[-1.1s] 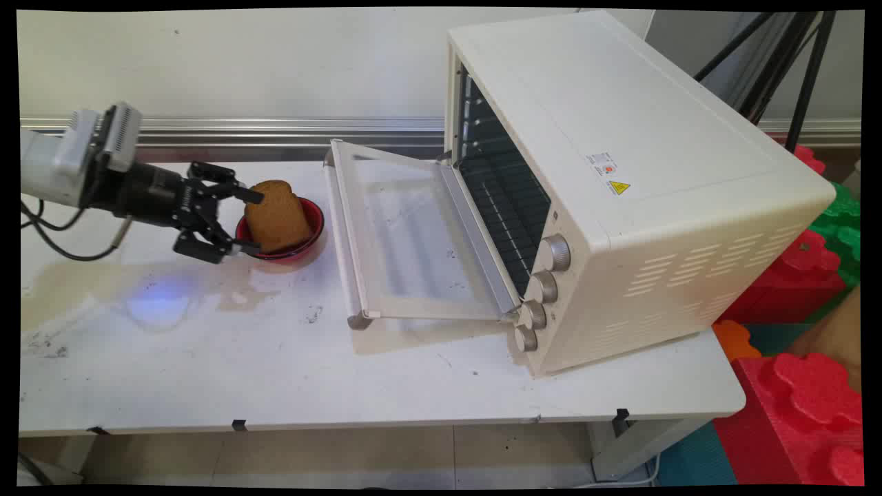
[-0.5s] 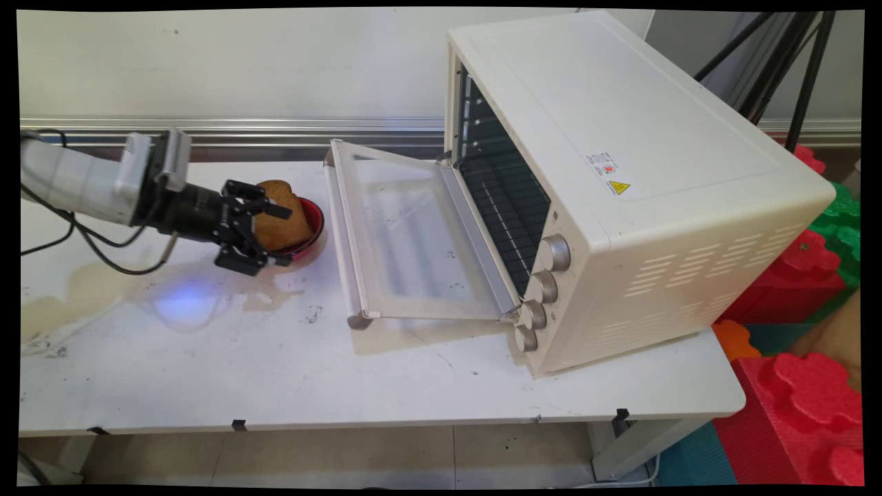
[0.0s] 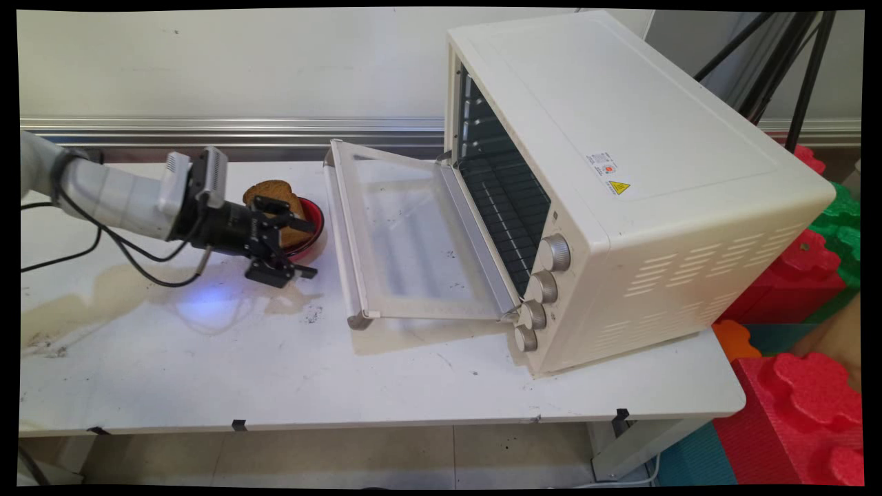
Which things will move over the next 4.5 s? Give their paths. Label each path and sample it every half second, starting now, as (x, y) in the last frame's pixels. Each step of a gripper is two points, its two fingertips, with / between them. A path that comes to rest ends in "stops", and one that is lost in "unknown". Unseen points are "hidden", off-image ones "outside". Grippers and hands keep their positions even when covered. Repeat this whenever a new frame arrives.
glass oven door with handle: (409, 234) (409, 234) (409, 234) (409, 234) (411, 231) (414, 225) (420, 216) (430, 206) (453, 191) (471, 180)
black two-finger gripper: (313, 227)/(316, 273) (331, 232)/(335, 278) (338, 245)/(341, 272) (348, 258)/(349, 267) (358, 253)/(358, 260) (366, 237)/(366, 245) (382, 222)/(382, 230) (402, 206)/(402, 214) (427, 189)/(426, 196) (441, 180)/(440, 187)

